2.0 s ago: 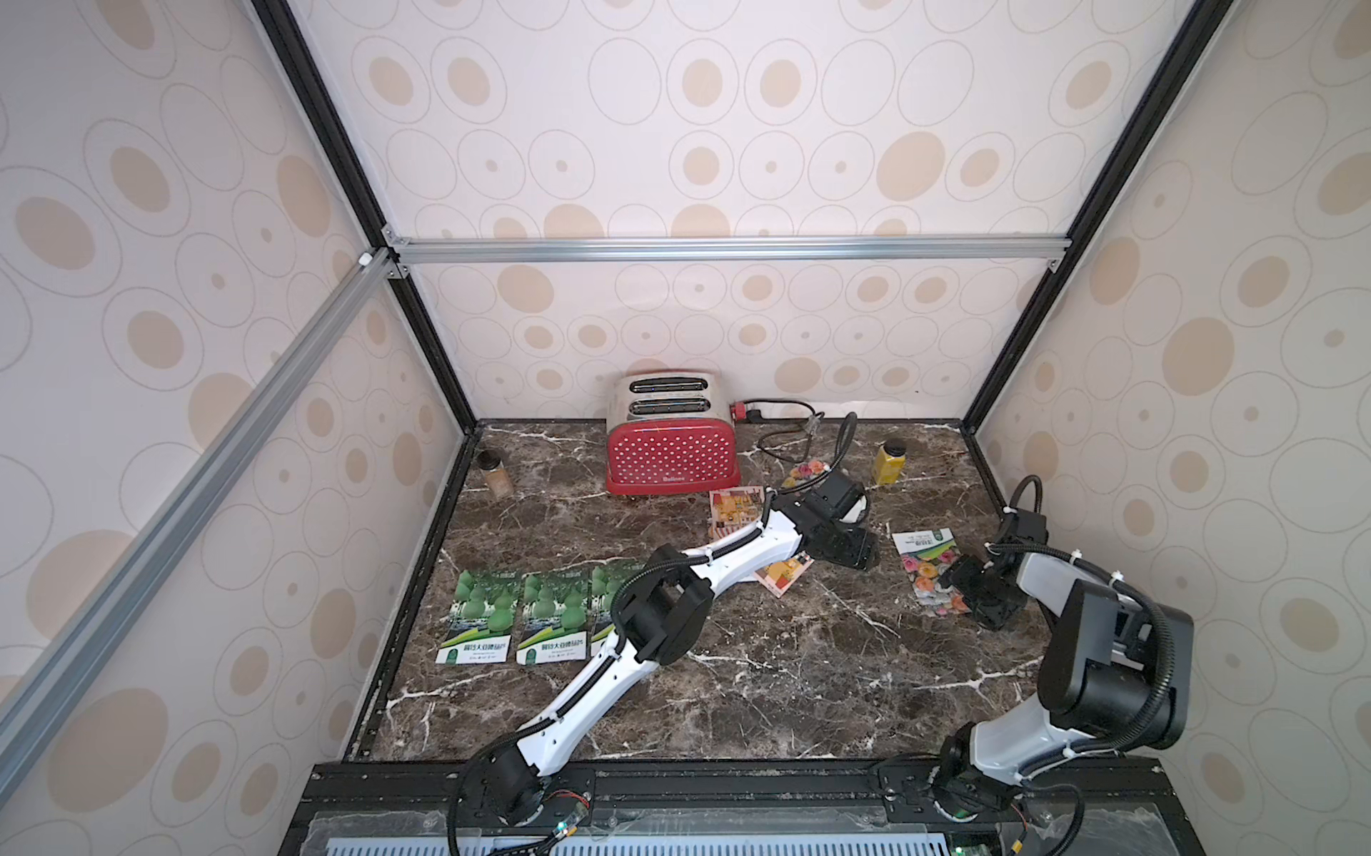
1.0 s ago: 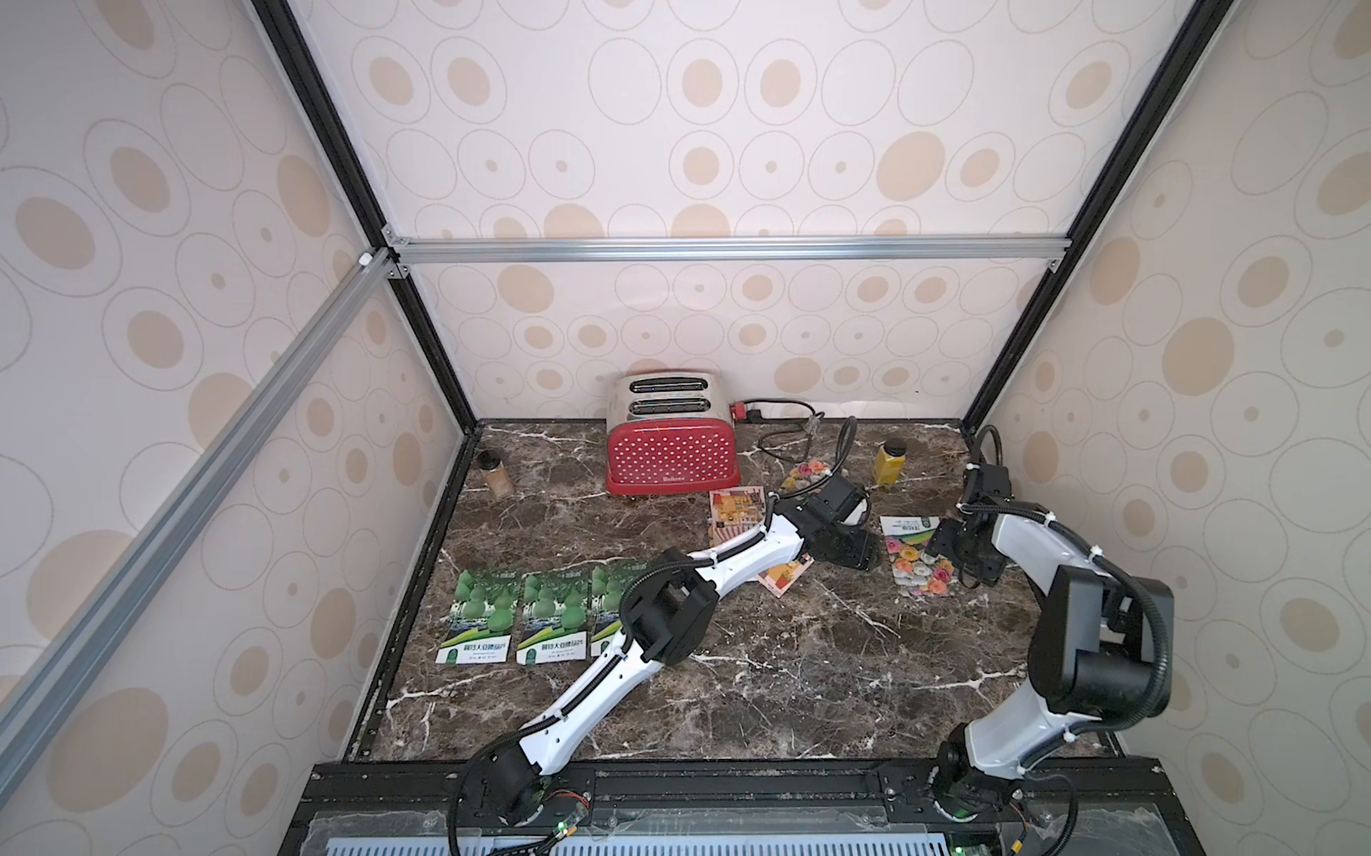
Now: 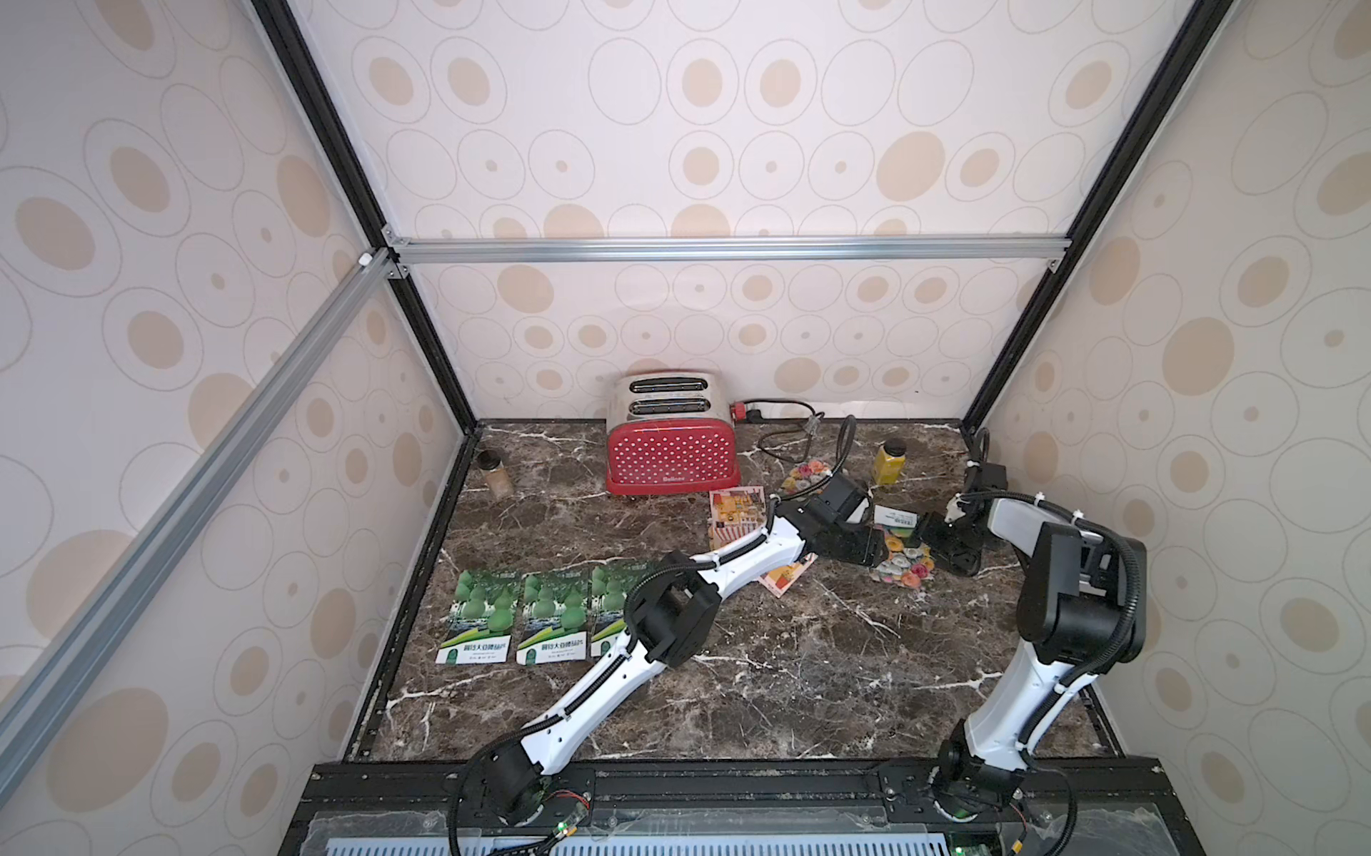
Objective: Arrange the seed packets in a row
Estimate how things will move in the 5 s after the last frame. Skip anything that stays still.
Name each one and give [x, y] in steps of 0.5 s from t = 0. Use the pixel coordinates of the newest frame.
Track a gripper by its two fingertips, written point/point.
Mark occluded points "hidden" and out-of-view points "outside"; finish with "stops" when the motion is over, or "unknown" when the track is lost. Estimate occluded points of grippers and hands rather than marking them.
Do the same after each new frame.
colorful flower seed packet: [902, 548] [891, 538] [883, 533] [868, 531] [862, 535] [849, 546] [822, 559] [802, 570] [789, 574] [783, 576] [771, 580]
robot's left gripper: [854, 551]/[887, 556] [857, 550]/[889, 555] [857, 551]/[887, 555] [856, 551]/[873, 553] [850, 555]/[858, 556] [819, 550]/[829, 558] [790, 566]/[796, 575] [778, 567]/[783, 576] [760, 559]/[765, 567] [753, 553]/[761, 569] [721, 504]/[744, 523]
robot's right gripper: [905, 546]/[934, 565] [886, 547]/[909, 562] [879, 543]/[897, 556] [875, 546]/[890, 558] [875, 554]/[891, 566] [887, 526]/[906, 537] [858, 513]/[877, 519] [822, 533]/[838, 533] [809, 547]/[822, 545] [805, 555]/[806, 555] [801, 562]/[801, 562]

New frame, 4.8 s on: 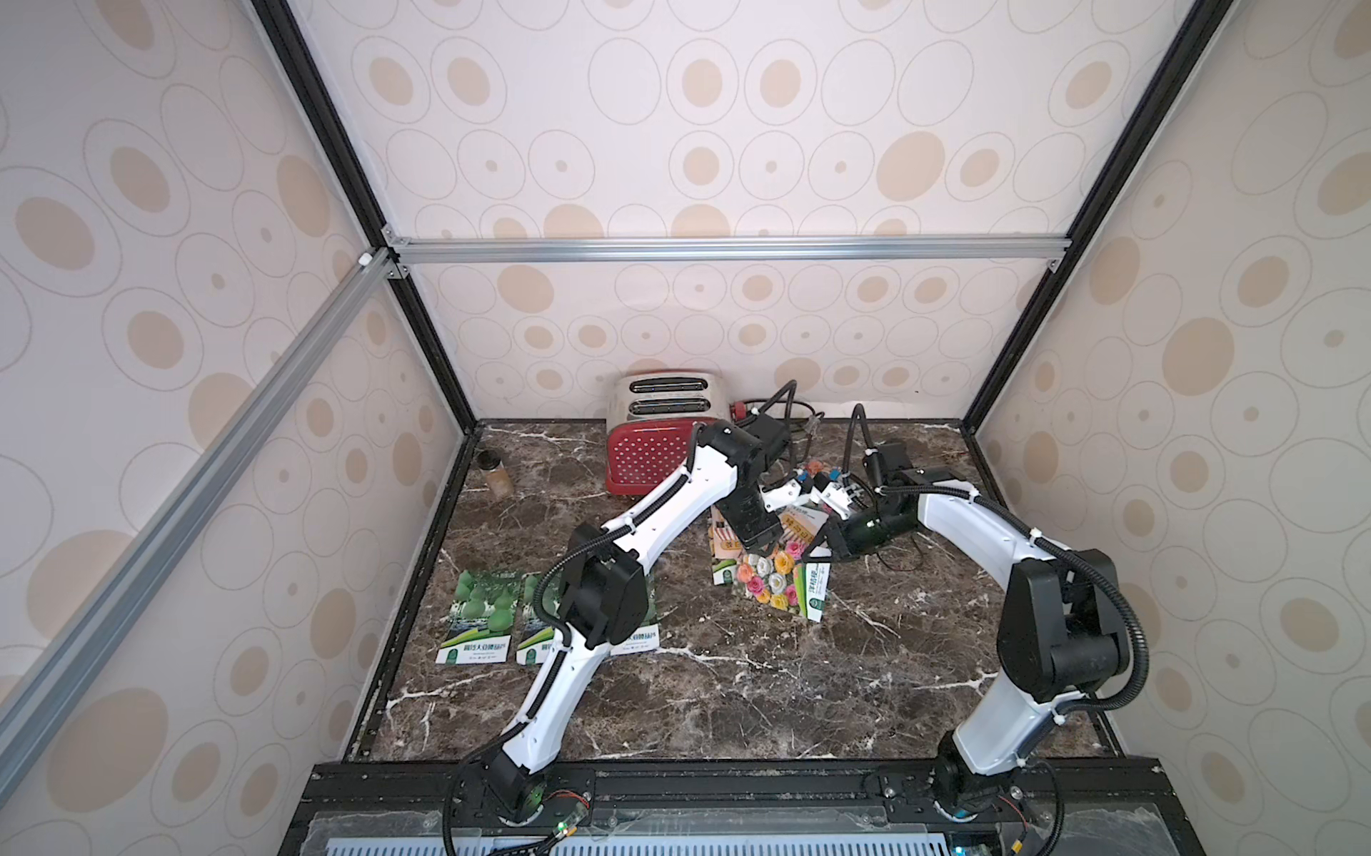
colorful flower seed packet: [782, 580] [759, 581] [736, 584] [715, 595] [708, 606] [699, 598] stops
robot's left gripper: [749, 530]/[765, 553] [704, 484]/[732, 499] [654, 509]/[689, 512] [653, 525]/[687, 525] [651, 524]/[685, 523] [650, 524]/[684, 523] [649, 527]/[684, 526] [650, 530]/[684, 529] [652, 532]/[687, 531] [661, 544]/[689, 543] [695, 567]/[706, 567]
robot's right gripper: [804, 558]/[804, 558] [797, 558]/[797, 558] [757, 575]/[757, 575] [739, 603]/[740, 604] [731, 613]/[732, 613] [722, 606]/[723, 606] [716, 608]/[717, 609] [714, 610]/[720, 613] [713, 609]/[731, 617] [731, 591]/[754, 598] [728, 518]/[747, 524]

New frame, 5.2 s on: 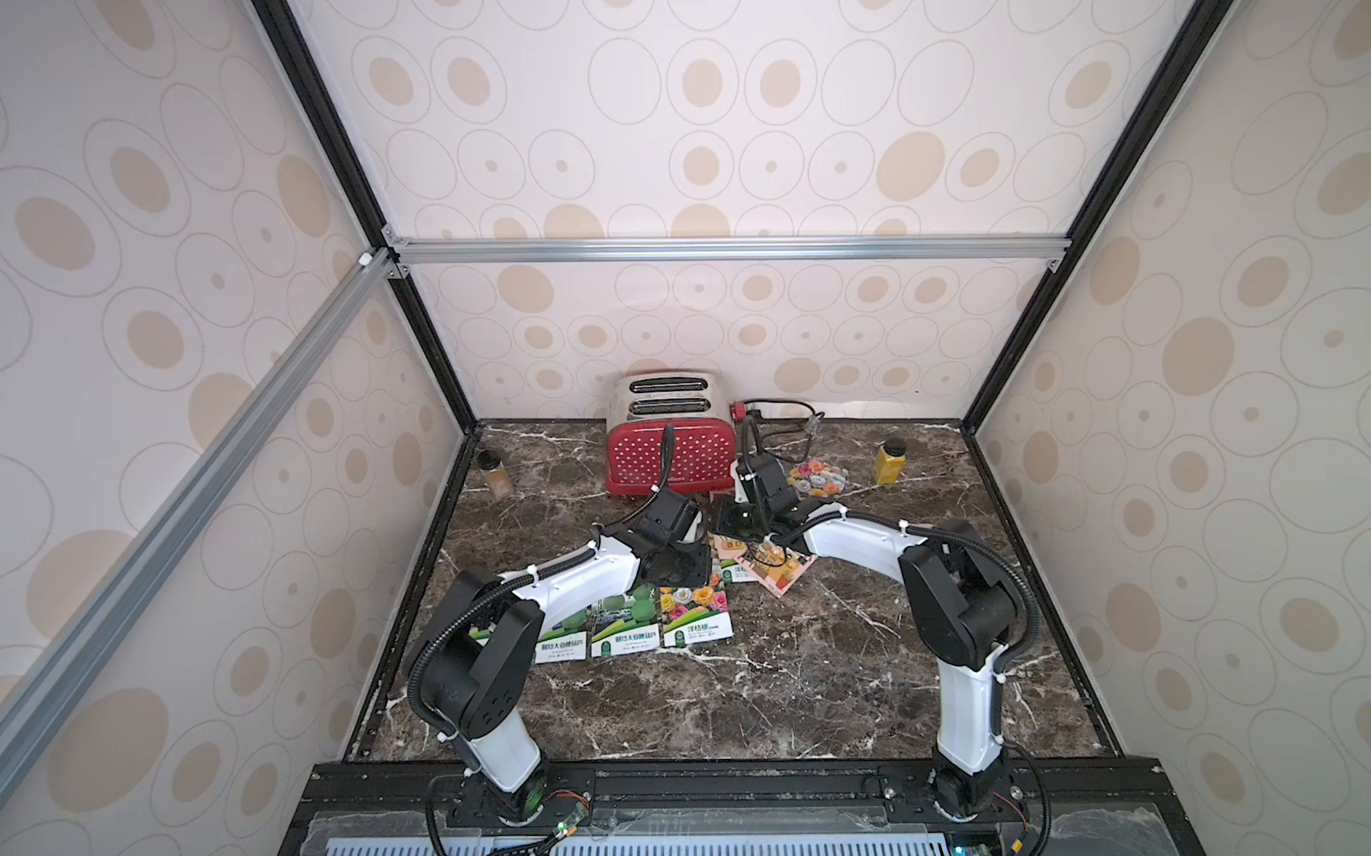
colorful flower seed packet: [808, 492] [808, 492] [808, 492] [808, 492] [810, 491] [819, 489] [829, 486] stops
colorful flower seed packet: [745, 548] [745, 548] [745, 548] [749, 549] [770, 552] [802, 558] [817, 562] stops
orange striped seed packet: [739, 526] [739, 528] [739, 529] [748, 532] [782, 539] [831, 550] [849, 557] stops
orange striped seed packet: [778, 554] [779, 556] [782, 556] [789, 559] [810, 572] [835, 594] [841, 604] stops
robot's left gripper: [699, 572]/[709, 572] [700, 586]/[708, 586] [702, 590]/[709, 590] [703, 591]/[709, 591] [704, 590]/[710, 590] [703, 590]/[712, 590] [701, 575]/[724, 576] [737, 510]/[761, 512] [765, 510]/[789, 511] [782, 505]/[806, 506] [787, 504]/[811, 504]
robot's right gripper: [702, 516]/[718, 521] [697, 517]/[711, 523] [689, 513]/[701, 518] [702, 524]/[716, 530] [740, 528]/[753, 534] [792, 519]/[804, 526] [816, 521]/[832, 530] [842, 514]/[859, 524] [856, 505]/[873, 518] [856, 492]/[876, 504] [855, 493]/[875, 504]

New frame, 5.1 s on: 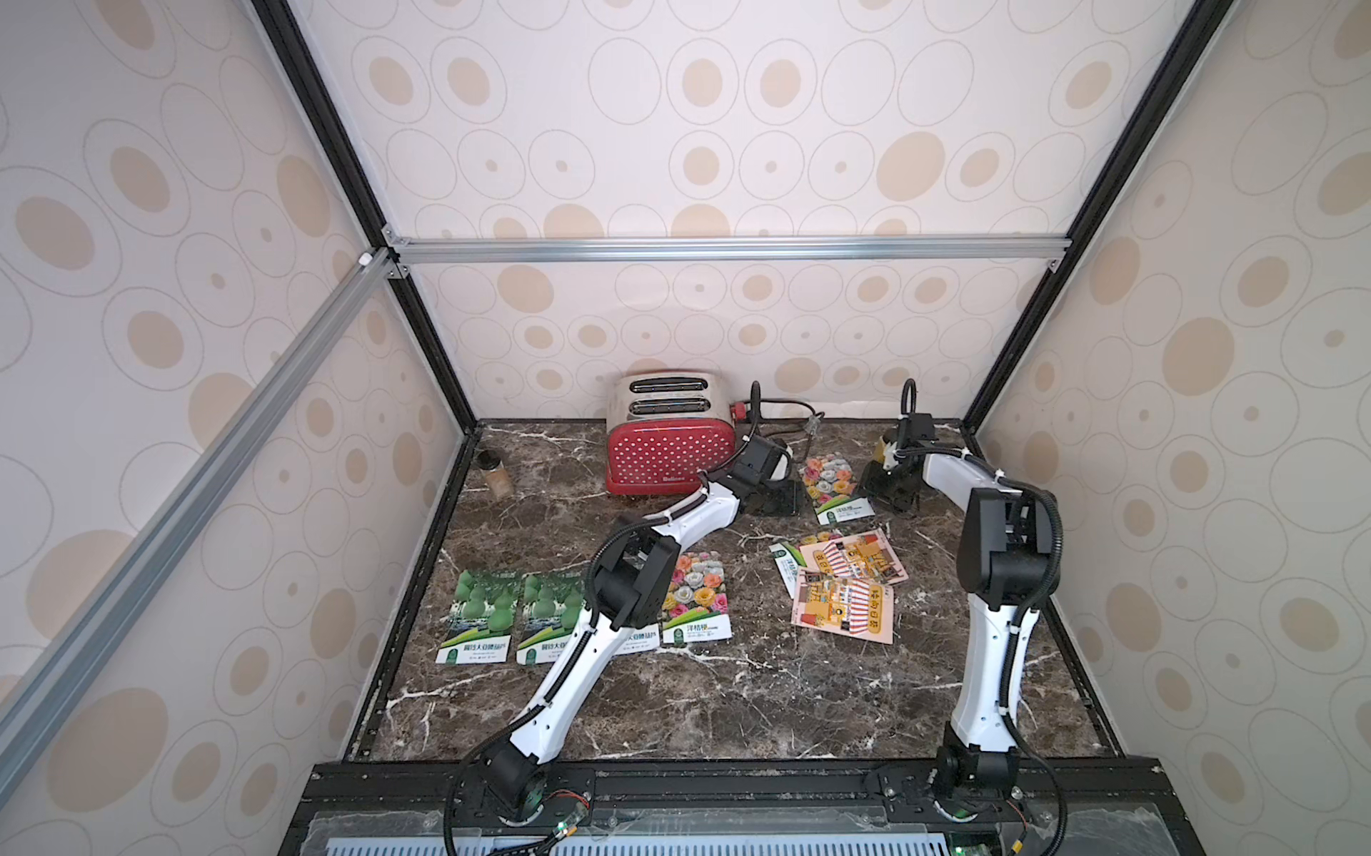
colorful flower seed packet: [835, 488] [827, 486] [823, 487] [814, 492] [791, 511] [749, 553] [757, 563] [782, 575] [779, 587] [767, 588] [763, 587]
orange striped seed packet: [842, 606] [842, 606] [842, 606] [842, 606] [842, 606] [842, 606] [848, 609] [865, 614] stops
robot's left gripper: [789, 504]/[812, 503] [796, 499]/[819, 497] [797, 498]/[814, 496] [783, 506]/[803, 505] [729, 487]/[752, 486] [708, 512]/[731, 511] [708, 510]/[731, 510] [708, 514]/[730, 514] [685, 542]/[708, 544] [676, 561]/[699, 564] [678, 562]/[700, 565]
robot's right gripper: [853, 493]/[873, 503] [833, 496]/[846, 501] [829, 505]/[834, 508] [833, 511]/[833, 512] [800, 533]/[800, 533] [766, 564]/[766, 564] [781, 581]/[781, 581] [803, 596]/[803, 597] [807, 609]/[807, 609] [793, 600]/[793, 600] [780, 600]/[781, 600]

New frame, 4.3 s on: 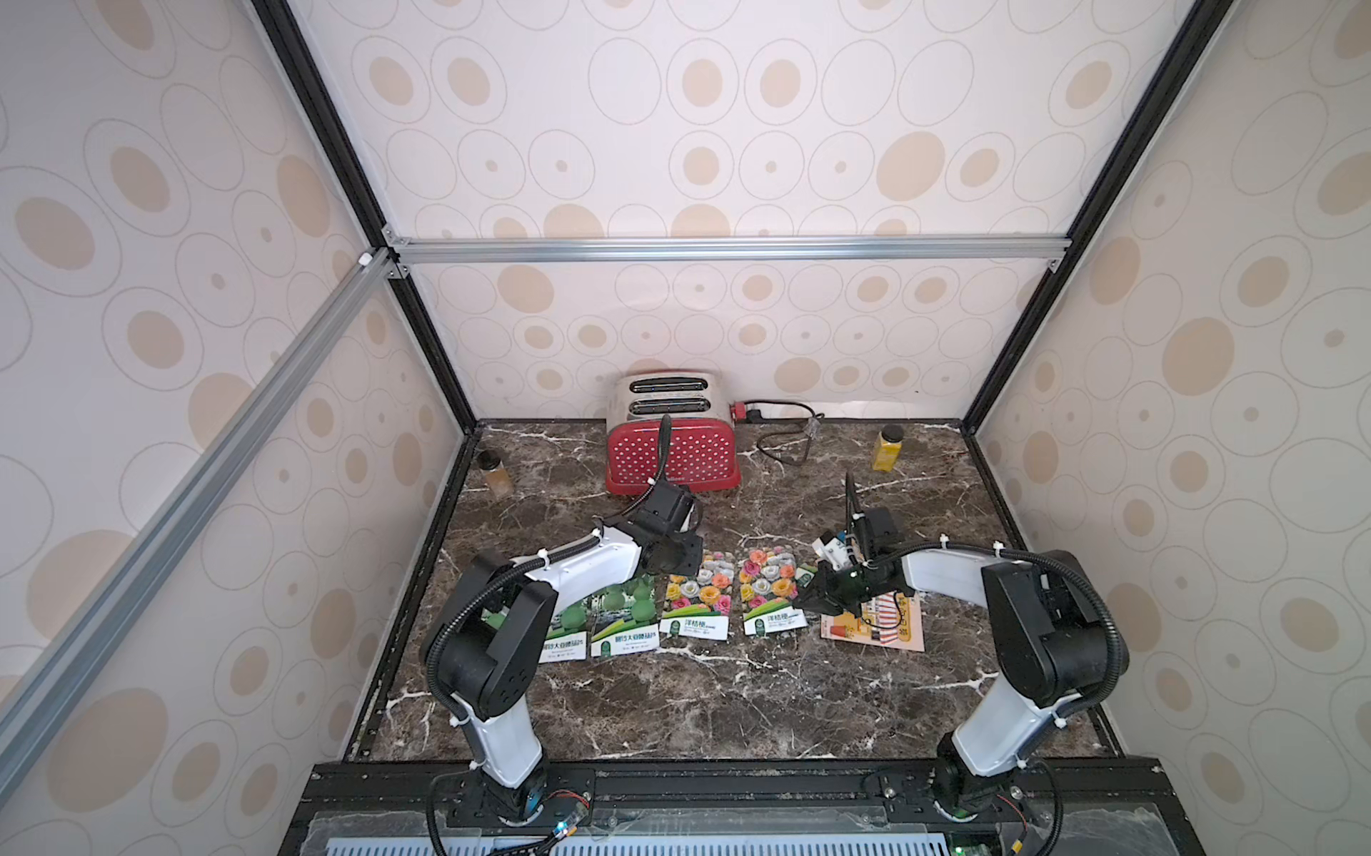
colorful flower seed packet: hidden hidden hidden hidden hidden [825, 563] [833, 560] [862, 548] [873, 551] stops
orange striped seed packet: [863, 569] [863, 569] [863, 569] [863, 569] [863, 569] [863, 569] [864, 563] [881, 535] stops
orange striped seed packet: [872, 616] [872, 616] [872, 616] [872, 616] [872, 616] [872, 616] [878, 618] [911, 614] stops
robot's left gripper: [678, 556]/[700, 559] [677, 562]/[699, 565] [678, 563]/[700, 566] [679, 563]/[701, 566] [682, 559]/[705, 563] [686, 558]/[709, 561] [733, 521]/[757, 527] [794, 540]/[818, 550] [819, 542]/[843, 553] stops
robot's right gripper: [795, 604]/[795, 605] [786, 595]/[787, 596] [782, 601]/[782, 601] [786, 607]/[786, 607] [785, 610]/[788, 612] [783, 607]/[798, 614] [806, 598]/[823, 608] [840, 581]/[857, 592] [861, 580]/[879, 592] stops

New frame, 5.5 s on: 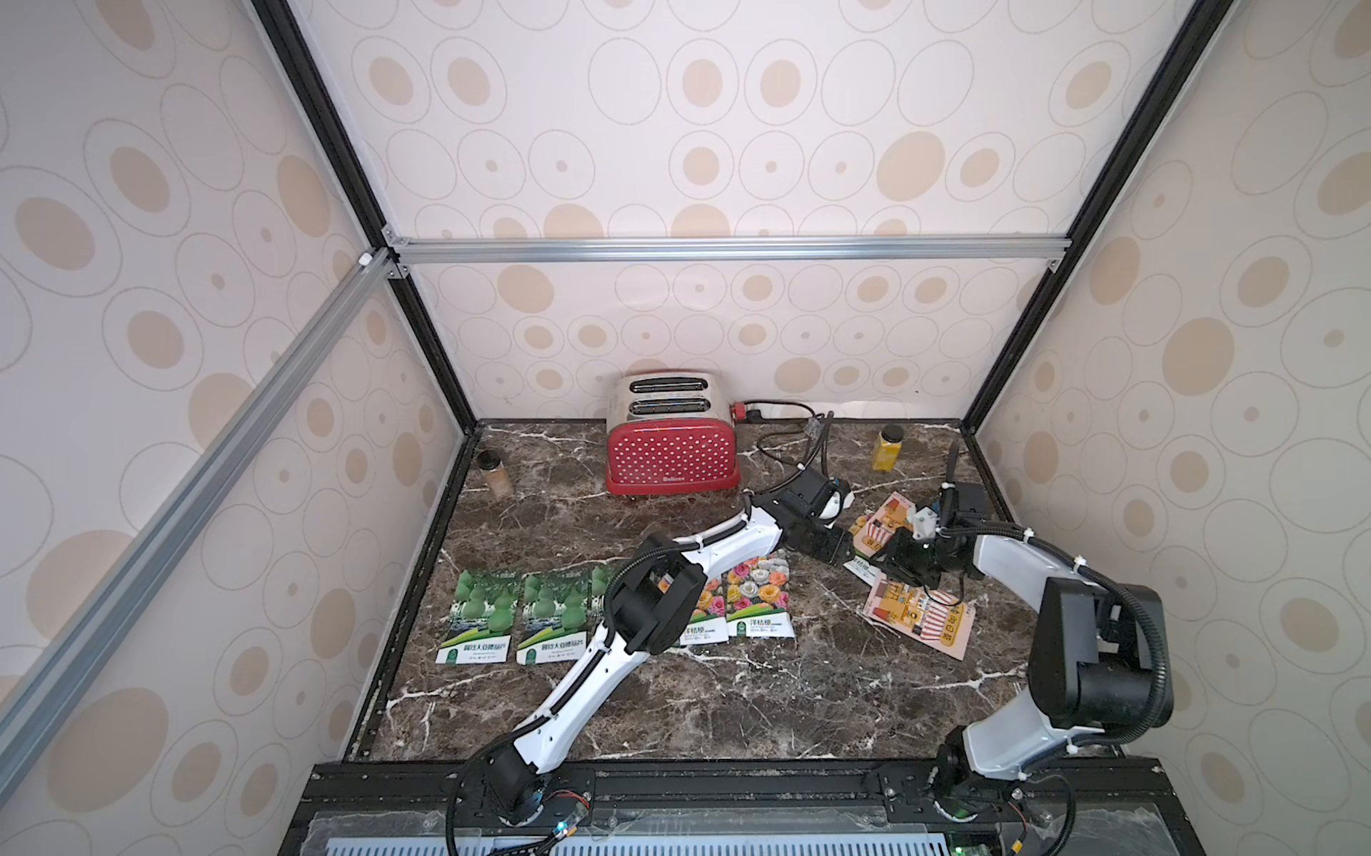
colorful flower seed packet: [880, 548] [883, 548] [886, 548] [887, 548] [889, 550] [887, 548] [874, 541] [844, 537] [833, 511] stops
robot's left gripper: [830, 548]/[854, 558] [834, 548]/[853, 556] [837, 548]/[856, 555] [843, 546]/[868, 556] [849, 549]/[871, 558] [854, 555]/[867, 560] [849, 555]/[856, 557] [818, 547]/[825, 549] [809, 522]/[817, 525] [804, 532]/[813, 535] [809, 522]/[817, 524]
robot's right gripper: [872, 561]/[882, 569] [872, 567]/[883, 575] [879, 566]/[895, 575] [876, 563]/[886, 570] [868, 559]/[878, 564] [865, 557]/[874, 563] [860, 554]/[875, 563] [858, 536]/[876, 547] [844, 535]/[859, 548] [839, 524]/[851, 538] [839, 522]/[849, 537]

